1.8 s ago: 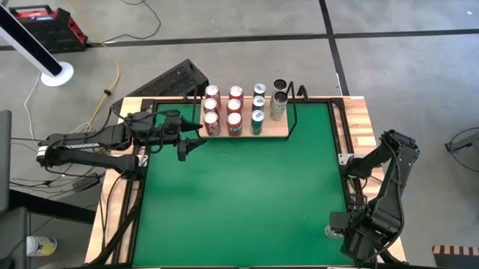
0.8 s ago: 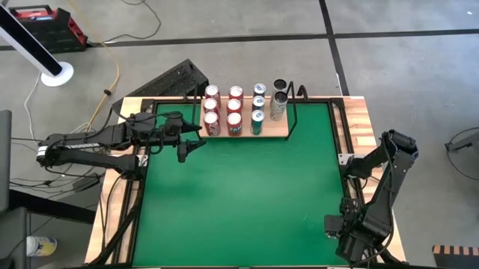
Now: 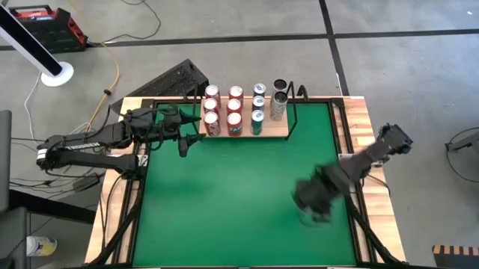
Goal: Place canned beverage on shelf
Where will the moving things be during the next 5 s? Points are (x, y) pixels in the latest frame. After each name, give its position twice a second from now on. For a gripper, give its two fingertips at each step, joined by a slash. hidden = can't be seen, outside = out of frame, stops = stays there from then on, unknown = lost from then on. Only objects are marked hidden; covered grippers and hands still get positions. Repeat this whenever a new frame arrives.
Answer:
tall silver can with black lid: (311, 215) (299, 181) (286, 147) (277, 120) (278, 121) (278, 121) (278, 118) (278, 115) (279, 118) stops
robot's left gripper: (202, 119)/(207, 134) (199, 105)/(202, 121) (193, 97)/(198, 109) (189, 92)/(197, 103) (193, 94)/(201, 104) (194, 94)/(201, 105) (194, 94)/(201, 105) (194, 95)/(201, 105) stops
robot's right gripper: (321, 209)/(322, 194) (284, 145)/(287, 132) (278, 126)/(279, 114) (285, 121)/(285, 109) (286, 124)/(287, 112) (286, 125)/(287, 111) (288, 121)/(288, 107) (286, 118)/(287, 104) (283, 122)/(284, 108) stops

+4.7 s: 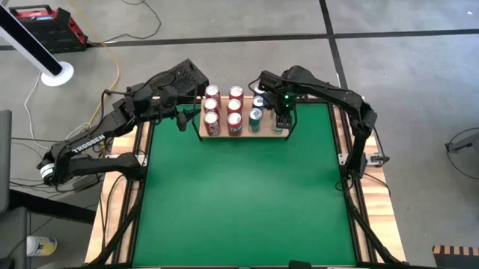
robot's left gripper: (195, 98)/(201, 109) (195, 98)/(201, 109) (195, 98)/(201, 109) (195, 98)/(201, 109) (218, 99)/(222, 109) (244, 104)/(244, 108) (249, 115)/(249, 115) (252, 117)/(252, 117) (247, 111)/(247, 111) (214, 134)/(214, 134) (185, 148)/(185, 148)
robot's right gripper: (283, 122)/(284, 109) (282, 122)/(284, 109) (283, 122)/(284, 107) (285, 121)/(288, 105) (301, 110)/(309, 95) (307, 115)/(315, 104) (308, 118)/(316, 108) (308, 119)/(316, 108) (293, 132)/(295, 120) (277, 141)/(277, 140) (285, 145)/(285, 145)

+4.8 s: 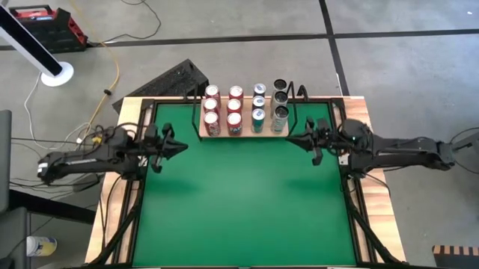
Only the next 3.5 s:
robot's left gripper: (189, 146)/(189, 146) (185, 147)/(185, 147) (187, 154)/(187, 154) (189, 159)/(189, 159) stops
robot's right gripper: (286, 139)/(286, 139) (292, 151)/(292, 151) (298, 155)/(298, 154) stops

